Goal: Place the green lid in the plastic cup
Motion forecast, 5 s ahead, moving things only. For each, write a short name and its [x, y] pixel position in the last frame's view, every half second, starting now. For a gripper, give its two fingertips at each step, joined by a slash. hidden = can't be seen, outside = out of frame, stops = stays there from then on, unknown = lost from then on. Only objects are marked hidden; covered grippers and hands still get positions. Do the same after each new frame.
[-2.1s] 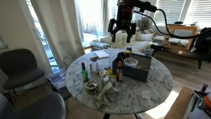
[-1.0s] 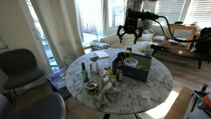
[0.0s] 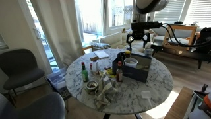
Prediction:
gripper: [143, 47]/[130, 48] [156, 52]/[144, 53] [158, 53]/[147, 52] [173, 58]/[162, 55] [173, 61]/[163, 59] [166, 57]/[158, 52] [157, 53]/[151, 48] [157, 55]/[151, 50] [167, 61]/[158, 58] [161, 61]/[153, 56] [159, 61]/[152, 57]

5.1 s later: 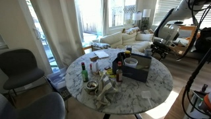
green lid: hidden hidden hidden hidden hidden hidden hidden [139, 48] [127, 42] [132, 47] [140, 49]
gripper: [159, 61]/[152, 57] [161, 59]/[152, 57] [161, 59]/[152, 57] [158, 64]/[149, 62] [154, 65]/[149, 63] [151, 64]/[151, 64] [149, 62]/[149, 62] [144, 49]/[144, 49] [129, 45]/[129, 45] [139, 51]/[139, 51] [145, 51]/[145, 51]

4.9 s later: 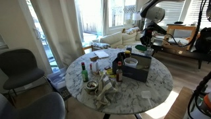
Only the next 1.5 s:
green lid: [141, 48] [136, 51] [134, 55] hidden
gripper: [146, 51]/[145, 51] [141, 54]/[141, 53] [138, 59]/[138, 59] [138, 60]/[135, 58]

